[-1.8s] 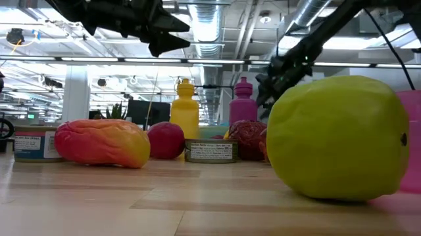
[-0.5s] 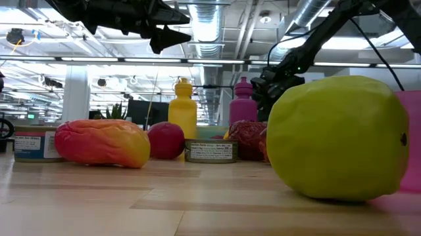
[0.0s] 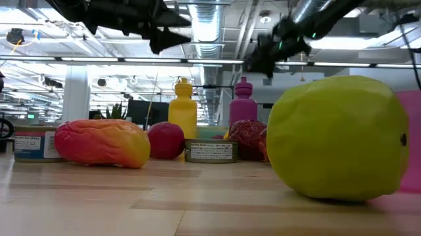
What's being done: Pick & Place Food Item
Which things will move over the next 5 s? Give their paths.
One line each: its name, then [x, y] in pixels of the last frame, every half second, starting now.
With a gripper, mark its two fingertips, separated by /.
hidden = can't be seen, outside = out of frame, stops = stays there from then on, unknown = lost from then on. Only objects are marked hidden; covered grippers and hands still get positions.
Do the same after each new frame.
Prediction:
robot's left gripper: [190, 42]/[191, 28] [199, 58]/[201, 55] [208, 84]/[212, 94] [216, 105]/[221, 117] [216, 114]/[221, 125] [213, 127]/[217, 138] [216, 133]/[217, 134] [218, 117]/[218, 117] [218, 47]/[218, 47] outside outside
robot's right gripper: [238, 63]/[240, 69] outside outside outside outside outside outside outside outside [258, 51]/[259, 55] [246, 97]/[255, 104]

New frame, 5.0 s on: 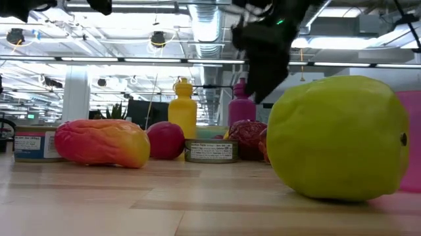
dark red cabbage: [249, 140] [250, 138] [239, 106] [194, 17] [141, 0] hidden [131, 0] hidden hidden hidden hidden
robot's left gripper: outside outside outside outside [127, 3]/outside outside outside outside outside outside outside
robot's right gripper: [246, 97]/[255, 104] [249, 141]/[258, 144] [245, 116]/[252, 119] outside/[189, 8] outside outside outside outside outside outside outside

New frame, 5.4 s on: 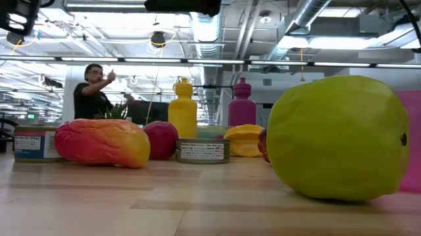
round red fruit: [159, 140] [159, 140] [159, 140] [157, 139] [147, 126] [124, 47] hidden hidden hidden hidden hidden
robot's right gripper: outside/[148, 4] outside/[162, 26] [159, 95]/[173, 104] [150, 129]/[163, 138] [145, 122]/[154, 128] [126, 23]/[137, 38] outside outside outside outside [88, 87]/[116, 96]

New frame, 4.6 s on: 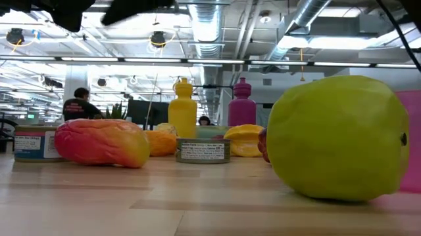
red-yellow mango: [103, 143] [103, 143] [105, 142] [105, 125] [146, 0] hidden hidden hidden hidden hidden hidden
robot's right gripper: [82, 3]/[108, 28] [88, 99]/[116, 107] [103, 150]/[129, 147] [113, 131]/[130, 131] outside outside outside outside/[109, 9] [117, 17]/[140, 39] [129, 28]/[149, 46] [152, 80]/[163, 79]

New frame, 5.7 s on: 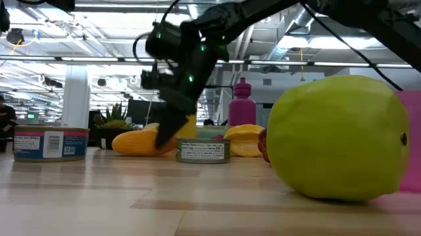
oblong orange vegetable: [145, 143] [143, 114] [141, 85] [141, 52] [146, 0] hidden hidden hidden hidden hidden hidden
robot's right gripper: [156, 146]/[161, 143] [148, 147]/[153, 145] [148, 143]/[152, 141] [154, 55]/[160, 56] outside/[154, 1] outside outside outside outside outside/[145, 5] [153, 30]/[165, 36]

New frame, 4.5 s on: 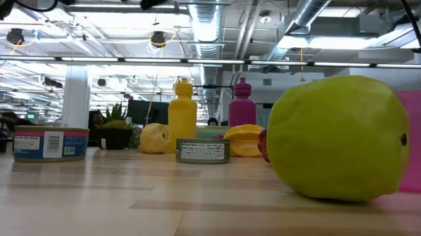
yellow-green fruit: [338, 138] [338, 138] [338, 138] [338, 138] [338, 138] [338, 138] [338, 138] [335, 138] [329, 138] [332, 138] [373, 138]
robot's right gripper: outside/[145, 5] [153, 30]/[165, 36] [193, 59]/[201, 62] [283, 30]/[274, 67] outside/[331, 31] outside/[312, 48] [349, 7]/[324, 61] [291, 50]/[284, 77] [331, 49]/[324, 61] outside/[315, 68] outside/[295, 78]

